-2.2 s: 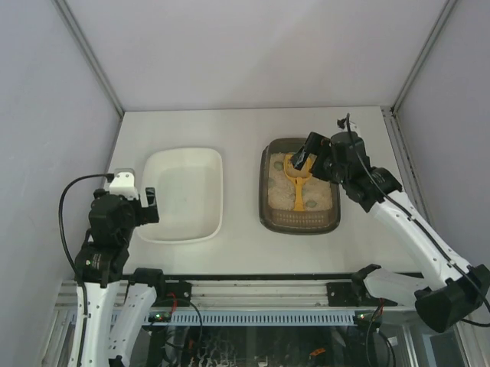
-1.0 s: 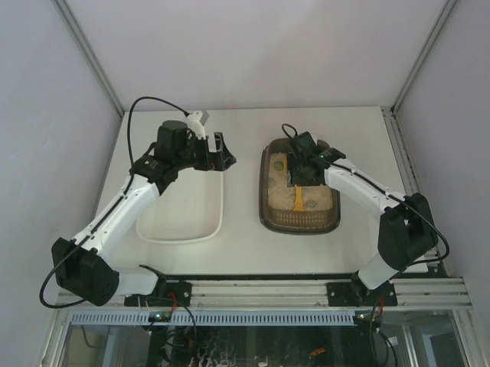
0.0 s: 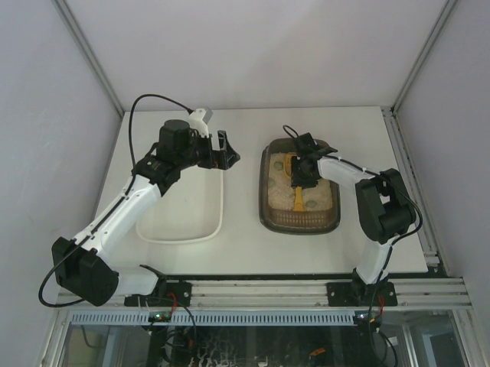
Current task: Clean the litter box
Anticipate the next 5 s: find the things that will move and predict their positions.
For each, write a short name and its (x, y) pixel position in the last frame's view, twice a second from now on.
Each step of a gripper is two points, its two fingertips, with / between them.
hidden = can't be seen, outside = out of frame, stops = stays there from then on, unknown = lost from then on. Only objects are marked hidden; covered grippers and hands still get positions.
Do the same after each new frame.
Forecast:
yellow litter scoop: (298, 177) (297, 173) (295, 162) (293, 167) (289, 171) (290, 170) (290, 170) (286, 170) (284, 165) (290, 164) (306, 171)
robot's left gripper: (216, 153)/(239, 157) (216, 153)/(238, 155) (239, 148)/(260, 148) (265, 150)/(284, 148) (283, 151)/(283, 151) (282, 163)/(282, 163) (280, 150)/(280, 150) (275, 152)/(275, 152) (270, 145)/(270, 145) (270, 144)/(270, 144) (229, 140)/(247, 129)
robot's right gripper: (294, 188)/(301, 188) (298, 188)/(300, 188) (298, 173)/(301, 173) (294, 181)/(297, 181) (291, 186)/(294, 186) (284, 200)/(304, 200) (281, 198)/(287, 200) (284, 197)/(285, 198) (278, 199)/(283, 201) (275, 199)/(277, 200) (298, 208)/(301, 210)

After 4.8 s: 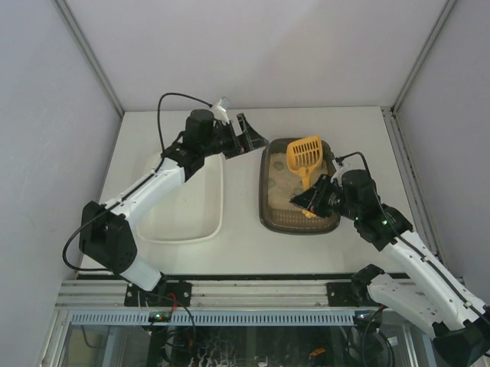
yellow litter scoop: (305, 169) (306, 177) (302, 174) (295, 170) (289, 167) (292, 169) (296, 173) (299, 176) (301, 181) (301, 182) (259, 162)
grey-green litter clump: (279, 165) (279, 165) (279, 165) (278, 165) (276, 163) (281, 163) (290, 166) (300, 170) (307, 171) (301, 174) (278, 149)
robot's left gripper: (249, 148)/(267, 141) (224, 152)/(242, 137) (243, 170)/(261, 156) (251, 171)/(269, 157) (254, 166)/(271, 153) (221, 146)/(241, 135) (185, 166)/(209, 166) (163, 184)/(190, 186) (153, 193)/(180, 195) (145, 194)/(171, 196) (123, 186)/(149, 183)
robot's right gripper: (291, 201)/(294, 203) (299, 205)/(302, 206) (294, 204)/(297, 205) (284, 195)/(287, 196) (276, 192)/(279, 193) (283, 195)/(285, 196) (291, 210)/(291, 212) (288, 204)/(287, 205) (292, 203)/(292, 204) (291, 210)/(291, 211) (246, 195)/(248, 195)

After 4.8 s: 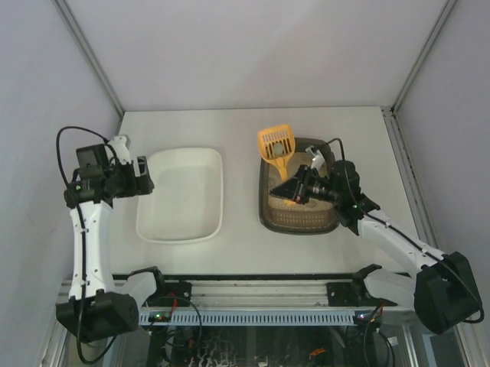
yellow litter scoop: (279, 156) (215, 175) (242, 162) (270, 150) (287, 176) (288, 186) (291, 187) (288, 186) (283, 186) (284, 189) (297, 193)
grey-green litter clump: (278, 149) hidden hidden (187, 203) stops
grey-green litter clump: (271, 183) hidden hidden (271, 183) (271, 183) (271, 183) (271, 183) (269, 182) (267, 182) (270, 183) (282, 183)
robot's left gripper: (128, 188)/(153, 185) (102, 194)/(130, 188) (89, 207)/(118, 200) (121, 217)/(139, 214) (138, 214)/(148, 213) (140, 200)/(144, 199) (141, 192)/(150, 191) (142, 201)/(151, 200) (141, 202)/(151, 202) (141, 205)/(151, 205) (141, 207)/(151, 206)
robot's right gripper: (269, 194)/(270, 194) (218, 211)/(222, 210) (225, 212)/(228, 210) (249, 199)/(252, 197) (291, 220)/(294, 220) (288, 220)/(291, 220) (291, 218)/(294, 218) (287, 218)/(290, 218) (278, 219)/(281, 219) (272, 220)/(275, 221) (285, 224)/(287, 225)

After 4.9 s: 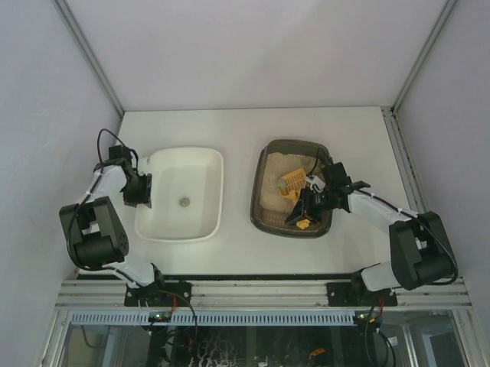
yellow litter scoop: (296, 193) (299, 190) (302, 187) (309, 188) (312, 188) (306, 185) (305, 181) (306, 186) (291, 186) (253, 180) (215, 175)
white plastic tray: (181, 195) (181, 195) (189, 191) (189, 179) (188, 169) stops
grey-green litter clump: (185, 202) (185, 202) (192, 199) (191, 187) (191, 177) (191, 177) (191, 177) (191, 177) (191, 177) hidden hidden
grey-green litter clump: (281, 183) (287, 180) (290, 174) (297, 178) (301, 179) (306, 176) (305, 172) (298, 174) (294, 174) hidden hidden
robot's left gripper: (141, 207)/(151, 206) (144, 210)/(153, 210) (156, 209)/(157, 209) (156, 192)/(157, 191) (153, 189)/(163, 187) (139, 185)/(164, 181) (132, 187)/(159, 184) (128, 196)/(156, 192) (132, 204)/(159, 201) (126, 200)/(153, 195) (119, 199)/(145, 191)
robot's right gripper: (285, 223)/(287, 225) (287, 222)/(288, 223) (289, 220)/(290, 221) (293, 225)/(294, 225) (293, 219)/(294, 220) (289, 215)/(290, 216) (285, 212)/(286, 213) (284, 216)/(285, 217) (279, 215)/(280, 216) (228, 178)/(231, 179) (215, 197)/(218, 195)

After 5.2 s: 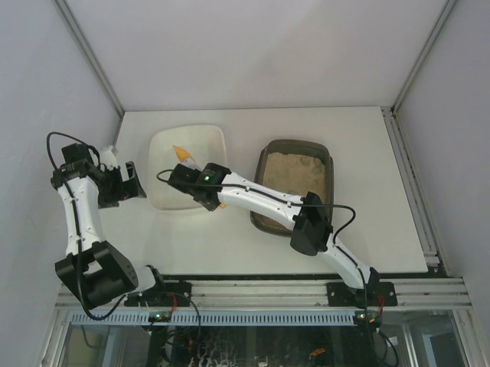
yellow litter scoop: (196, 172) (212, 163) (278, 159) (305, 185) (314, 189) (311, 192) (302, 192) (296, 188) (299, 186) (301, 184) (301, 181)
grey-green litter clump: (293, 194) (293, 194) hidden (293, 194) (293, 194) (293, 194) (291, 193) (287, 188) (289, 180) (292, 174) (294, 169)
robot's left gripper: (120, 204)/(145, 196) (120, 198)/(149, 195) (200, 171)/(226, 173) (245, 190)/(268, 187) (248, 186)/(271, 183) (249, 187)/(271, 184) (249, 189)/(271, 185) (246, 192)/(268, 189) (221, 177)/(244, 176) (167, 198)/(194, 204) (159, 207)/(186, 215)
robot's right gripper: (220, 199)/(223, 197) (226, 194)/(228, 191) (290, 203)/(293, 203) (302, 219)/(306, 219) (308, 223)/(312, 223) (305, 227)/(309, 227) (296, 223)/(300, 224) (289, 211)/(292, 213) (289, 215)/(291, 217) (288, 222)/(289, 223) (282, 214)/(283, 215)

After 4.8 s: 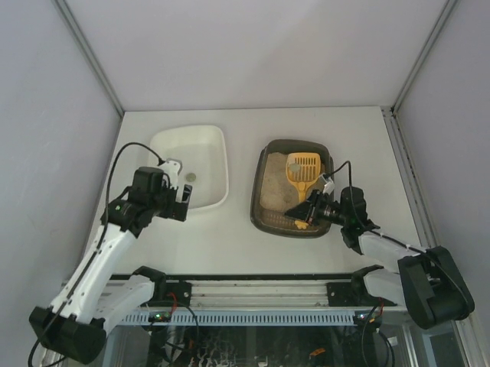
yellow litter scoop: (302, 182) (299, 180) (296, 178) (293, 177) (284, 177) (242, 147) (210, 156) (207, 164) (216, 159) (274, 173) (298, 190)
grey-green litter clump: (294, 168) (294, 169) (293, 170) (293, 171) (278, 171) (232, 145) hidden hidden (196, 193) stops
robot's left gripper: (159, 202)/(186, 209) (160, 208)/(186, 217) (161, 209)/(186, 218) (159, 209)/(185, 218) (160, 210)/(185, 219) (126, 188)/(154, 189) (120, 182)/(149, 182) (118, 182)/(146, 177) (128, 184)/(154, 180) (187, 161)/(210, 167) (235, 126)/(257, 133)
robot's right gripper: (283, 213)/(284, 214) (283, 215)/(283, 216) (279, 211)/(280, 212) (275, 206)/(276, 207) (268, 205)/(269, 207) (235, 182)/(236, 183) (205, 193)/(208, 192) (227, 194)/(229, 192) (228, 189)/(231, 187) (275, 207)/(279, 205) (289, 224)/(292, 224)

